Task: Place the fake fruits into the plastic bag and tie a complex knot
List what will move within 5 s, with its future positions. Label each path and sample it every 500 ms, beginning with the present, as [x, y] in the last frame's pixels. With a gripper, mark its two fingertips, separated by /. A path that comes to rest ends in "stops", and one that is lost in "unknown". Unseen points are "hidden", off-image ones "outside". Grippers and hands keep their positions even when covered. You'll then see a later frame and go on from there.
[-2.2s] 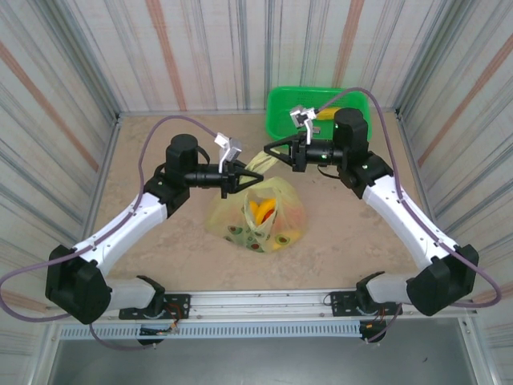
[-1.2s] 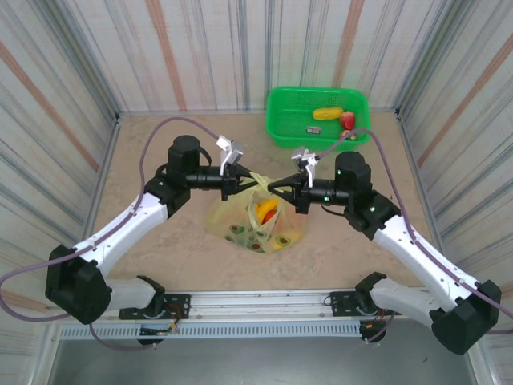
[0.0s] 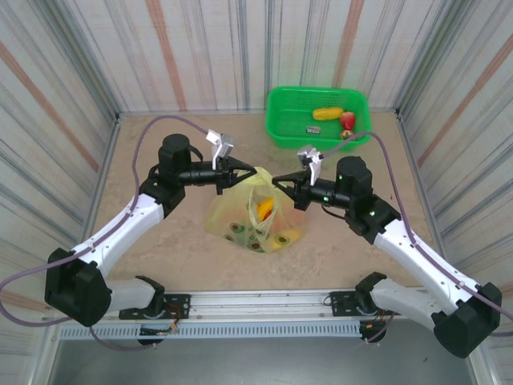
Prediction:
robot's left gripper: [255, 171]/[256, 171] [256, 172]/[256, 174] [255, 170]/[257, 177] [255, 171]/[260, 179] [260, 179]/[260, 179] [259, 179]/[259, 179] [260, 179]/[260, 179] [260, 179]/[260, 179] [259, 178]/[260, 180] [248, 162]/[252, 172] [244, 158]/[249, 167]
robot's right gripper: [273, 181]/[273, 181] [260, 188]/[260, 188] [260, 189]/[260, 189] [253, 194]/[253, 194] [251, 193]/[251, 193] [266, 197]/[273, 182] [265, 193]/[268, 176] [255, 195]/[255, 185] [254, 193]/[254, 193] [262, 181]/[262, 181] [265, 167]/[265, 167]

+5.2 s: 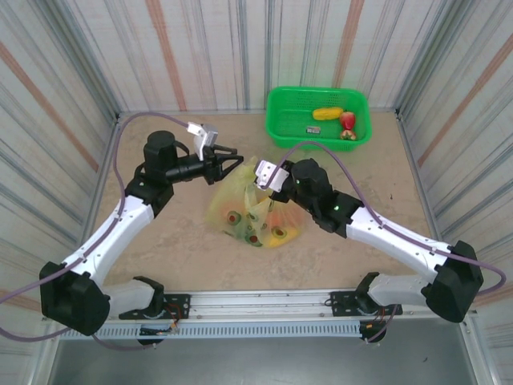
robot's left gripper: [237, 153]/[242, 159] [220, 167]/[224, 168] [230, 192]/[237, 189] [234, 190]/[239, 187] [238, 184]/[238, 184] [227, 181]/[227, 181] [226, 181]/[226, 181] [223, 181]/[223, 181] [221, 180]/[221, 180] [206, 173]/[213, 177] [217, 134]/[226, 133]
robot's right gripper: [265, 168]/[265, 167] [259, 172]/[259, 172] [258, 174]/[258, 174] [255, 176]/[255, 176] [253, 176]/[253, 176] [248, 178]/[248, 178] [247, 179]/[247, 179] [246, 179]/[246, 178] [252, 180]/[252, 179] [255, 175]/[255, 175] [253, 175]/[253, 175]

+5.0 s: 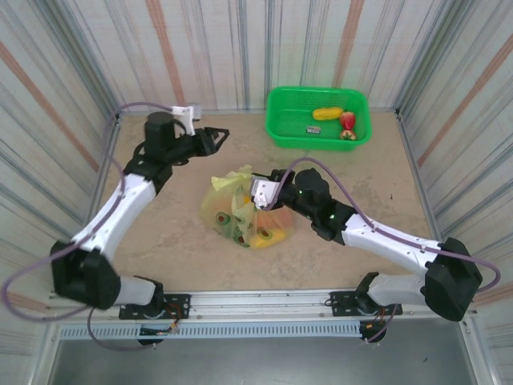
robot's left gripper: [218, 135]/[227, 133] [197, 164]/[208, 166] [229, 188]/[238, 192] [246, 181]/[251, 183] [247, 179]/[251, 181] [234, 176]/[244, 183] [206, 169]/[220, 176] [223, 145]/[232, 142] [260, 158]/[264, 155] [257, 164]/[261, 164] [251, 166]/[256, 171]
robot's right gripper: [253, 175]/[253, 175] [254, 184]/[254, 184] [254, 189]/[254, 189] [250, 196]/[251, 191] [247, 198]/[248, 192] [250, 190]/[250, 190] [258, 177]/[258, 177] [258, 169]/[258, 169] [263, 160]/[263, 160] stops

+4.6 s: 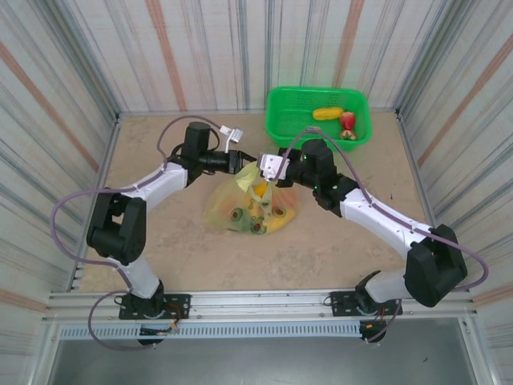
robot's left gripper: [256, 164]/[261, 165] [251, 167]/[256, 173] [258, 166]/[263, 175] [264, 169]/[264, 169] [260, 167]/[260, 167] [260, 171]/[263, 177] [252, 167]/[255, 171] [259, 173]/[261, 179] [263, 174]/[265, 182] [265, 172]/[267, 179] [264, 173]/[265, 174]

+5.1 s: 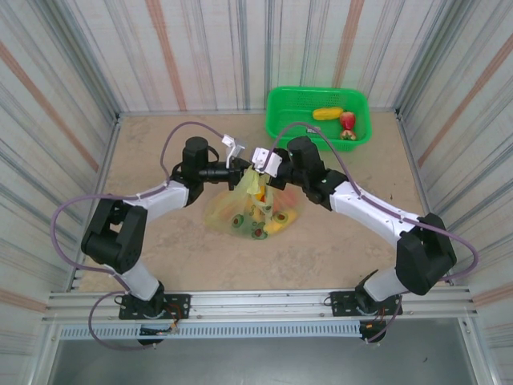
yellow plastic bag with fruits: [253, 206] [253, 205] [253, 205] [252, 204] [253, 204] [253, 203] [254, 203] [253, 203] [260, 199] [267, 196] [272, 198]
robot's left gripper: [264, 172]/[264, 172] [261, 172]/[261, 172] [258, 171]/[258, 171] [257, 171]/[257, 171] [260, 174]/[260, 174] [256, 172]/[256, 172] [246, 161]/[246, 161] [233, 159]/[233, 159] [215, 149]/[215, 149] [208, 165]/[208, 165] [213, 169]/[213, 169]
robot's right gripper: [257, 164]/[257, 164] [263, 162]/[263, 162] [266, 167]/[268, 162] [272, 175]/[278, 168] [253, 186]/[262, 187] [265, 181]/[265, 181] [285, 181]/[285, 182] [292, 192]/[292, 192] [308, 179]/[308, 179] [322, 189]/[322, 189] [325, 193]/[325, 193]

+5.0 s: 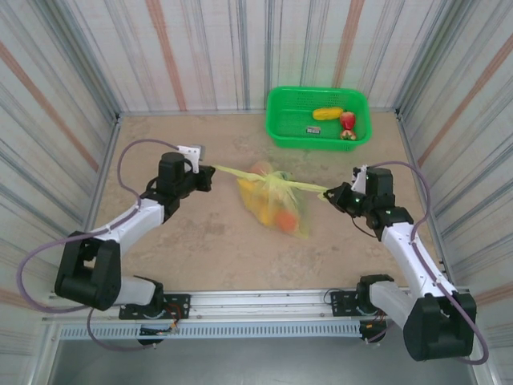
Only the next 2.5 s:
robot's left gripper: [213, 168]/[213, 168] [181, 153]/[209, 154] [144, 170]/[174, 170] [158, 184]/[184, 185] [156, 179]/[183, 180] [156, 179]/[182, 179]
robot's right gripper: [325, 193]/[325, 193] [333, 167]/[355, 178] [339, 185]/[366, 188] [341, 186]/[366, 188] [341, 172]/[367, 175] [341, 174]/[367, 176]

